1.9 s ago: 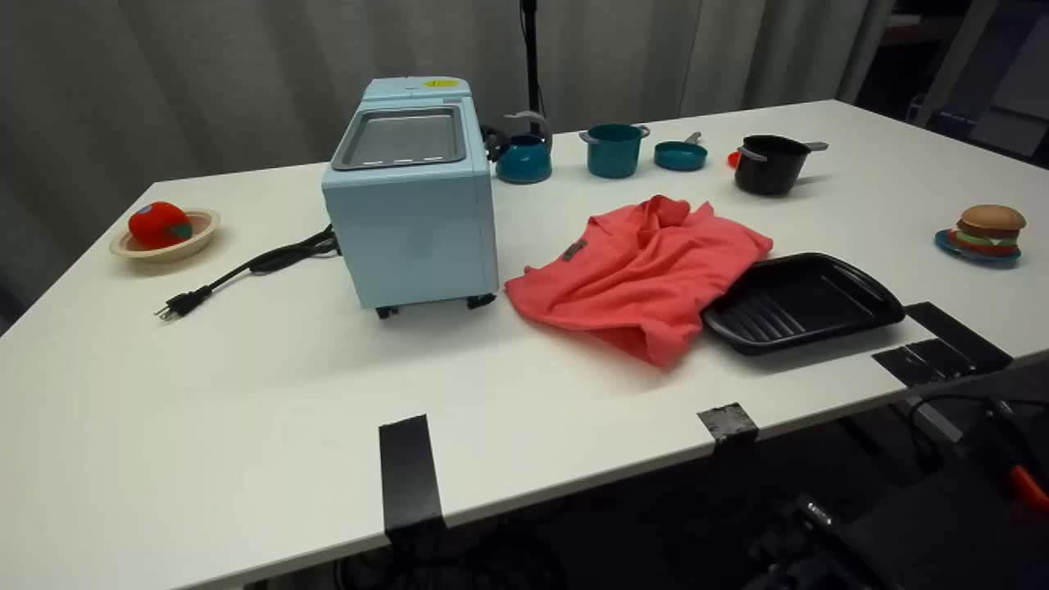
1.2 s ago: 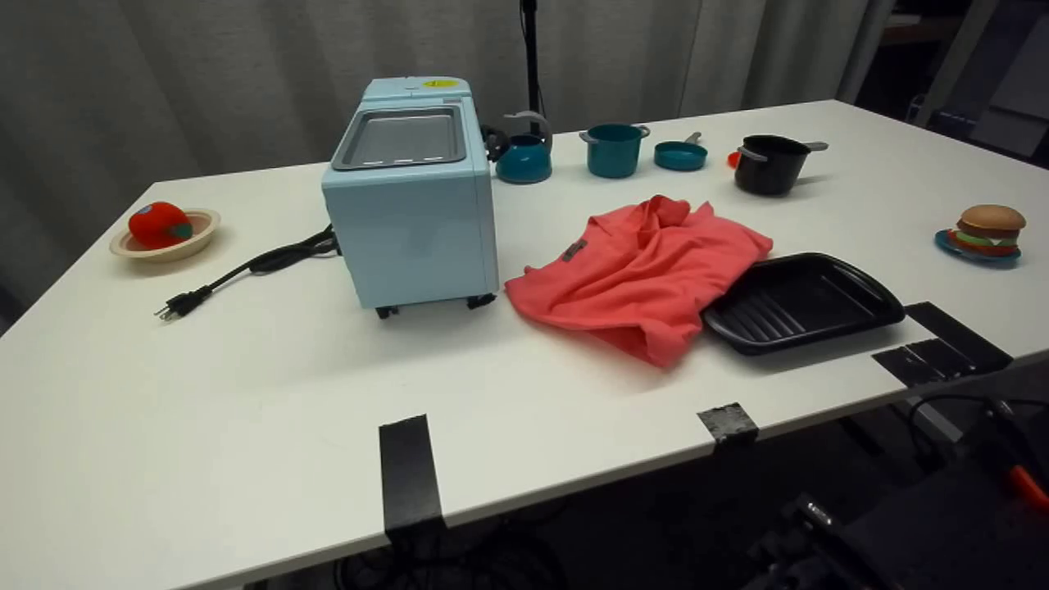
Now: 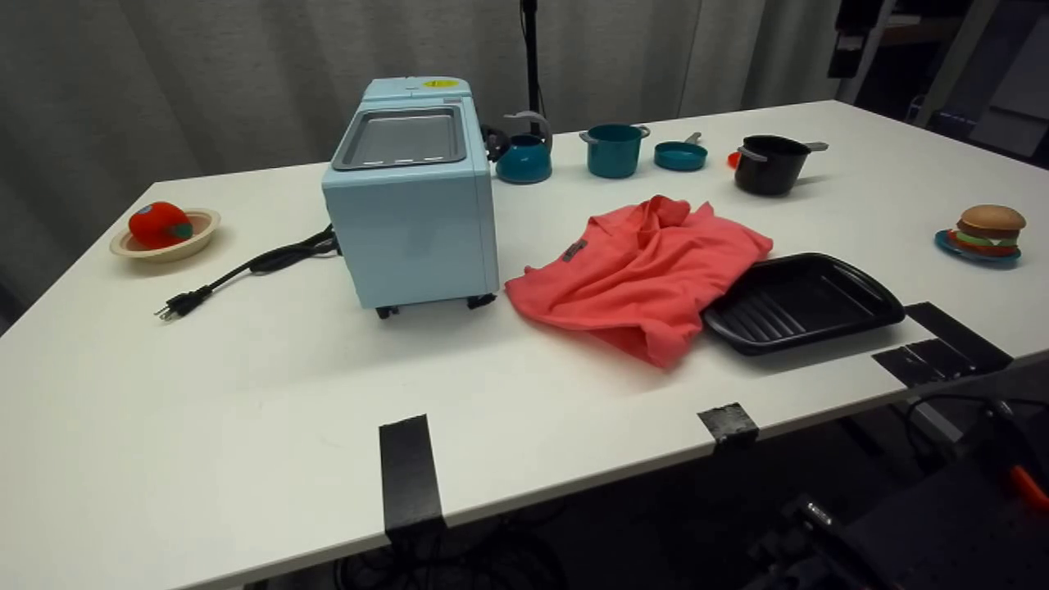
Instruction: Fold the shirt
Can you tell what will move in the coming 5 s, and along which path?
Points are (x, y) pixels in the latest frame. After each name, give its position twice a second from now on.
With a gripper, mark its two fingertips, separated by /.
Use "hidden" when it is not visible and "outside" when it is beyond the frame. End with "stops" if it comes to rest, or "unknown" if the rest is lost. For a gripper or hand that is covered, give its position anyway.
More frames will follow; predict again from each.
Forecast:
gripper: (854, 39)/(843, 74) (750, 103)/(740, 141) (701, 156)/(684, 196) (701, 161)/(684, 201) (656, 210)/(636, 247) (606, 257)/(584, 293) (598, 289)/(573, 323) (597, 309)/(573, 338) (587, 304)/(579, 314) (578, 283)/(574, 288) (582, 228)/(582, 228)

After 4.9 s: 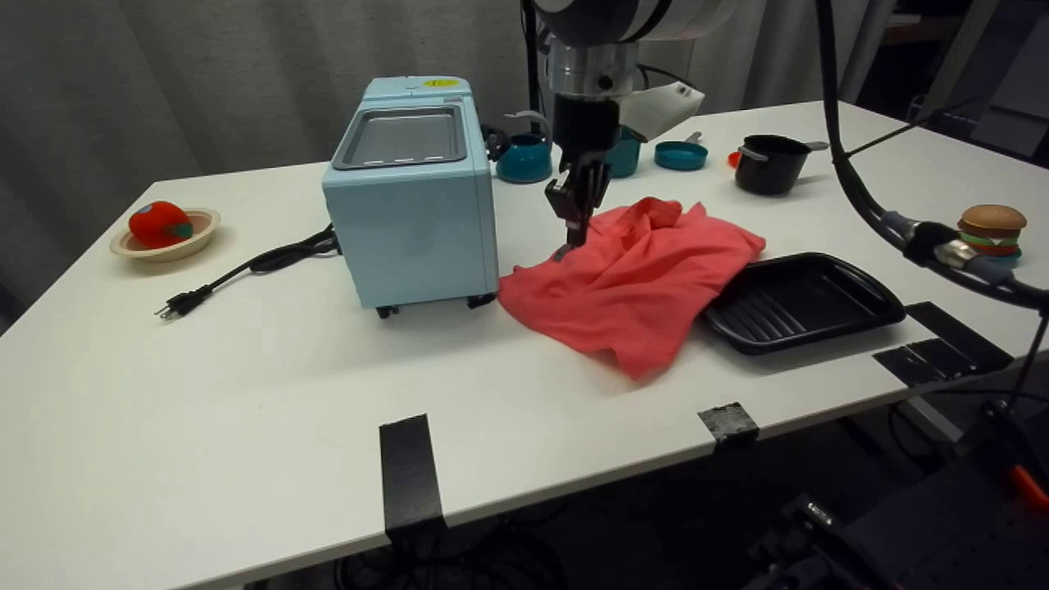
red shirt: (634, 280) (634, 280) (634, 280) (634, 280) (634, 280) (631, 287) (626, 290) (627, 285) (638, 269) (640, 236) (652, 206)
gripper: (577, 244)/(575, 246) (600, 217)/(592, 223) (607, 237)/(585, 255) (598, 272)/(575, 299) (597, 288)/(577, 317) (598, 296)/(579, 327) (590, 327)/(568, 362) (587, 316)/(575, 334) (602, 284)/(599, 287) (611, 228)/(608, 230) (650, 159)/(647, 159)

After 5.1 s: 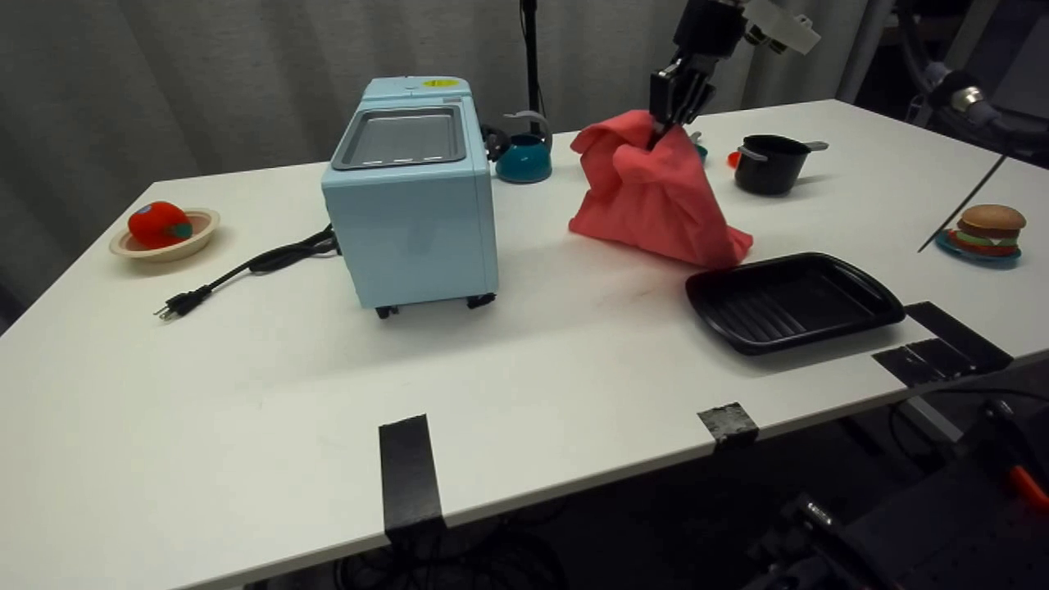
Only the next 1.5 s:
red shirt: (656, 198) (664, 238) stops
gripper: (661, 153)/(657, 153) (703, 164)/(678, 169) (720, 143)/(678, 155) (736, 102)/(691, 115)

